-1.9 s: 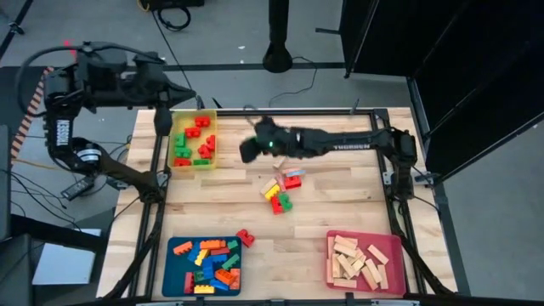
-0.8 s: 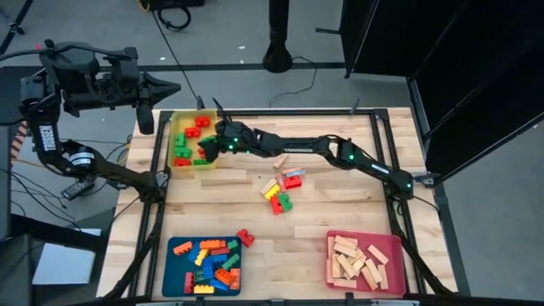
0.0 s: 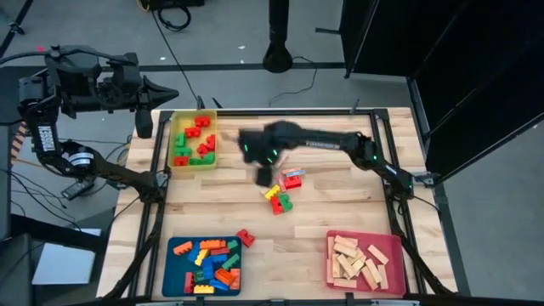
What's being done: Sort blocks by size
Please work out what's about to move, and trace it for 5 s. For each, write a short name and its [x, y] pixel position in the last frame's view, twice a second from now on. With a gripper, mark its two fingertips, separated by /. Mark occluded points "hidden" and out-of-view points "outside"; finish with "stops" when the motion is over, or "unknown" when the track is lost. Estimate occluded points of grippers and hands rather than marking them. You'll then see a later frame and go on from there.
robot's right gripper: [260, 174]/[262, 163] [291, 191]/[289, 178] [293, 197]/[292, 186] [292, 196]/[292, 186] [293, 194]/[292, 180] [296, 196]/[295, 185] [302, 208]/[300, 195] [297, 207]/[295, 193] [295, 202]/[295, 193] [295, 192]/[296, 190] [272, 170]/[272, 169]

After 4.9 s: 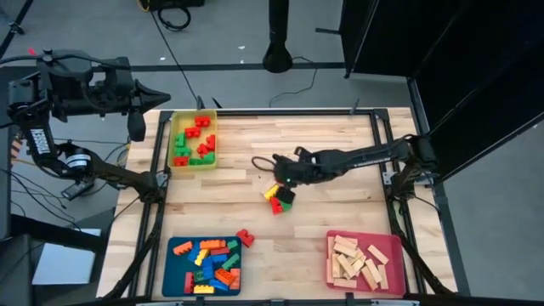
small red toy block: hidden [222, 154] [204, 147] stops
long yellow toy block: [272, 192] [272, 192] [272, 192] [272, 192] hidden [276, 190] [277, 190] [268, 193] [264, 191] [262, 195] [260, 195]
robot's left gripper: [170, 97]/[170, 97] [169, 96]/[169, 97] [167, 98]/[167, 98] [160, 100]/[160, 100] stops
robot's right gripper: [282, 176]/[282, 175] [222, 148]/[222, 148] [201, 140]/[206, 137] [244, 178]/[246, 170] [267, 200]/[264, 190] [270, 194]/[268, 187] [270, 189]/[270, 189] [254, 188]/[254, 188] [266, 199]/[270, 182] [262, 203]/[265, 189] [260, 200]/[263, 192]

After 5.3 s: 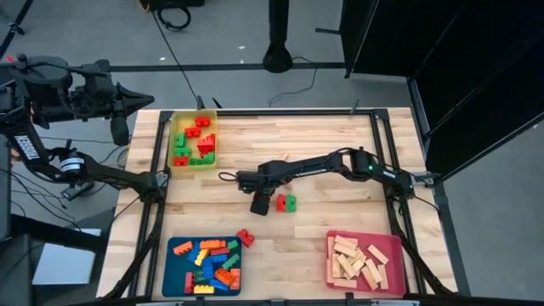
long yellow toy block: hidden [229, 196] [217, 243] [224, 263] [212, 253] stops
plain wooden block: hidden hidden [266, 179] [266, 179] [266, 179] [266, 179] hidden hidden hidden hidden [345, 247]
robot's right gripper: [260, 199]/[262, 191] [226, 202]/[228, 193] [216, 251]/[213, 242] [223, 272]/[217, 262] [219, 253]/[215, 235] [259, 197]/[261, 182] [264, 187]/[266, 172] [268, 184]/[269, 178] [263, 184]/[264, 179] [288, 226]/[288, 219] [347, 271]/[349, 263]

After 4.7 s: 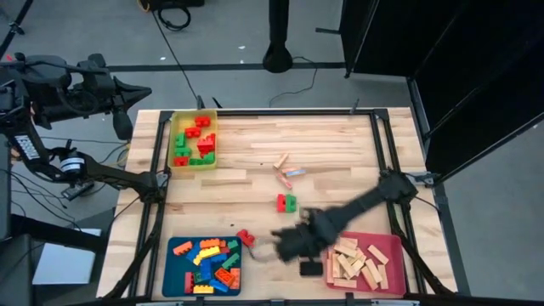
small green toy block: [291, 203] [291, 203] [291, 203] [291, 203] [291, 203] hidden hidden hidden hidden [212, 157] [204, 149]
small red toy block: [280, 203] [280, 203] [280, 203] hidden hidden [275, 199] [274, 199] stops
robot's right gripper: [307, 249]/[307, 241] [357, 267]/[361, 260] [336, 255]/[345, 237] [284, 204]/[296, 193] [280, 206]/[294, 199] [289, 206]/[303, 200] [293, 204]/[306, 199] [293, 201]/[301, 197] [253, 182]/[260, 179] [212, 160]/[218, 158] [203, 145]/[209, 142]

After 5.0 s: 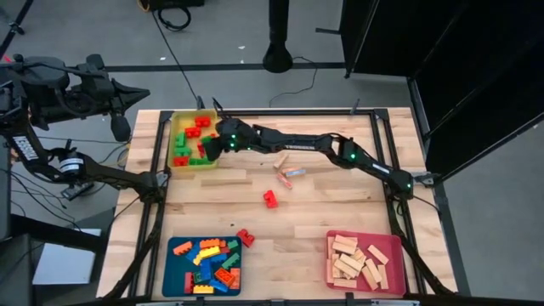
small green toy block: [204, 149] [199, 150] [197, 152] [195, 153] [193, 155] [193, 155] [193, 155] [193, 155] [192, 154] stops
small red toy block: [270, 199] [270, 199] [270, 199] [270, 199] [270, 199] [270, 199] [218, 165] [206, 130] [201, 142] [197, 153] [199, 152]
robot's right gripper: [203, 145]/[209, 142] [199, 146]/[208, 139] [256, 192]/[263, 183] [261, 199]/[276, 187] [266, 209]/[278, 199] [269, 205]/[276, 199] [216, 175]/[222, 170] [202, 136]/[207, 134] [197, 135]/[204, 130] [201, 145]/[209, 138] [278, 183]/[284, 171]

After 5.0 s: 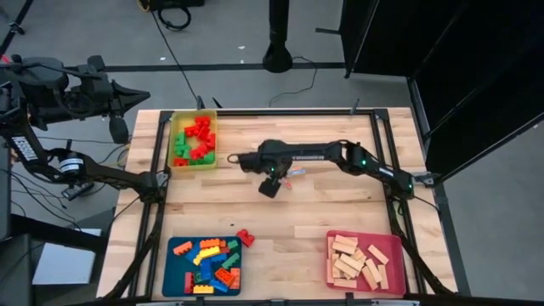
wooden block with pink side: [284, 181] hidden hidden hidden hidden [359, 247] stops
robot's right gripper: [278, 183]/[284, 171] [281, 192]/[286, 182] [287, 193]/[288, 190] [324, 244]/[326, 240] [355, 260]/[364, 250] [314, 225]/[323, 211] [294, 169]/[298, 155] [296, 179]/[297, 166] [298, 193]/[300, 182] [289, 186]/[293, 178] [295, 186]/[297, 183]

